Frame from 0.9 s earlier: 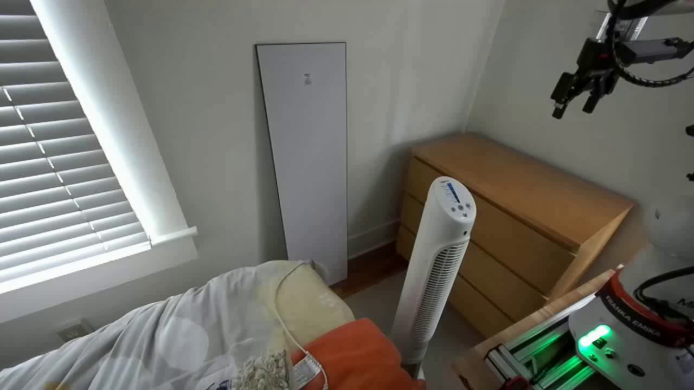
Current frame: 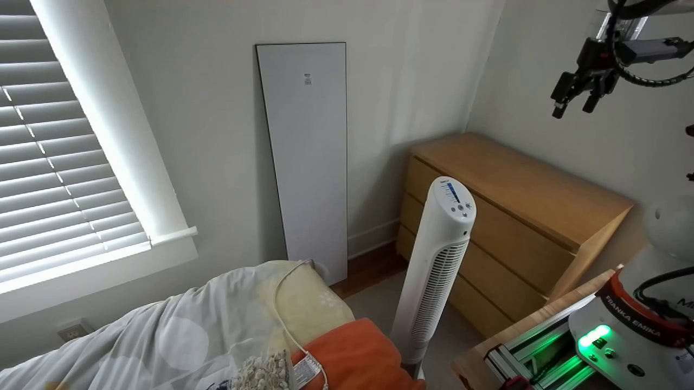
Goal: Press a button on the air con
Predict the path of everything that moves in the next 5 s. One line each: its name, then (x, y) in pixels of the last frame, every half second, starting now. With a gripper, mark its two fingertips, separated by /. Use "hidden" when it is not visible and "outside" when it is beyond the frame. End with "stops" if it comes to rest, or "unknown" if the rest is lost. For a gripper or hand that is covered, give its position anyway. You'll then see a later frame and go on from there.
gripper: (586, 111)/(558, 117) (548, 119)/(528, 127) (512, 151)/(503, 160) (497, 183)/(496, 191) (478, 200)/(478, 200) (476, 200)/(476, 200) (473, 211)/(473, 212) (474, 218)/(474, 218) stops

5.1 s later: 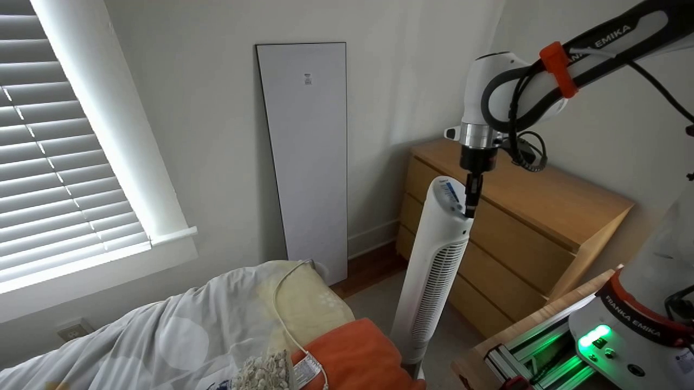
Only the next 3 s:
gripper: (469, 216)/(469, 217) (468, 215)/(468, 215) (467, 215)/(467, 215) (465, 216)/(465, 216) (465, 215)/(465, 215) (480, 207)/(480, 207) (491, 177)/(489, 182)

